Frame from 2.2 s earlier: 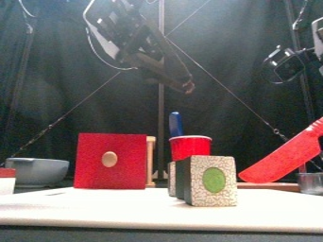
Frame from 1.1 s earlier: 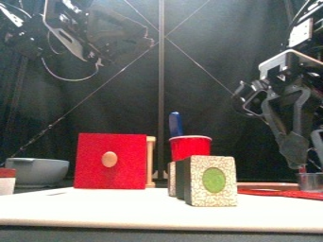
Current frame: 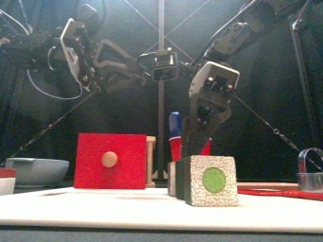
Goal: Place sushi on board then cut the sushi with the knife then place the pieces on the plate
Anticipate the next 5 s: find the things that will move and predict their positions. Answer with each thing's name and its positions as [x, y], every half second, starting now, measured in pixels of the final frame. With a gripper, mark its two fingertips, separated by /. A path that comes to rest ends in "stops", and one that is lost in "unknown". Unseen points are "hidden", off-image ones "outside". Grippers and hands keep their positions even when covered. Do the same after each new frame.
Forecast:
sushi piece with red centre: hidden hidden hidden [221, 156] [246, 151] [237, 170] [233, 178] stops
robot's left gripper: [130, 89]/[127, 75] [126, 96]/[124, 83] [124, 99]/[123, 86] [124, 99]/[123, 86] [124, 98]/[123, 86] [123, 99]/[121, 87] [117, 97]/[111, 86] [116, 94]/[110, 82] [122, 89]/[118, 76] [117, 96]/[116, 84] [116, 99]/[115, 86]
robot's right gripper: [186, 148]/[180, 154] [184, 161]/[179, 165] [184, 165]/[180, 168] [225, 137]/[219, 145] [242, 144]/[249, 151] [226, 165]/[240, 170] [214, 166]/[235, 175] [226, 132]/[240, 142] [205, 114]/[199, 124] [173, 143]/[170, 148] [172, 154]/[169, 156]

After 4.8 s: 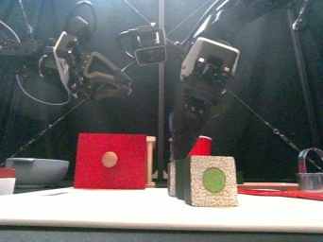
sushi piece with green centre: [185, 179] hidden hidden [257, 142] [253, 166] [245, 177] stops
robot's left gripper: [116, 98]/[115, 86] [115, 100]/[114, 87] [115, 100]/[113, 88] [114, 102]/[113, 90] [114, 103]/[113, 92] [115, 100]/[112, 90] [115, 100]/[111, 89] [120, 94]/[119, 82] [118, 100]/[118, 88] [117, 103]/[118, 91] [116, 103]/[117, 92]
robot's right gripper: [171, 145]/[169, 149] [169, 157]/[168, 159] [186, 164]/[185, 164] [241, 138]/[244, 142] [239, 160]/[250, 164] [225, 167]/[241, 172] [227, 157]/[244, 161] [247, 119]/[238, 132] [212, 126]/[193, 134] [204, 156]/[182, 157] [196, 157]/[181, 158]

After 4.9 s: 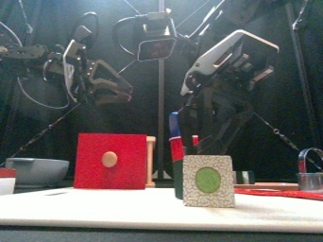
sushi piece with red centre: [194, 179] [221, 168] [248, 156] [258, 162] [257, 177] stops
sushi piece with green centre: [208, 181] [208, 181] [208, 181] [208, 181] [208, 181] [208, 181] [208, 181] [208, 181] [208, 180] [239, 148] [271, 146]
robot's right gripper: [197, 157]/[180, 158] [205, 160]/[191, 161] [263, 147]/[262, 151] [251, 168]/[262, 171] [243, 170]/[256, 173] [246, 154]/[259, 159] [242, 111]/[230, 127] [200, 127]/[191, 143] [202, 157]/[195, 166] [226, 133]/[219, 141] [273, 144]/[275, 146]

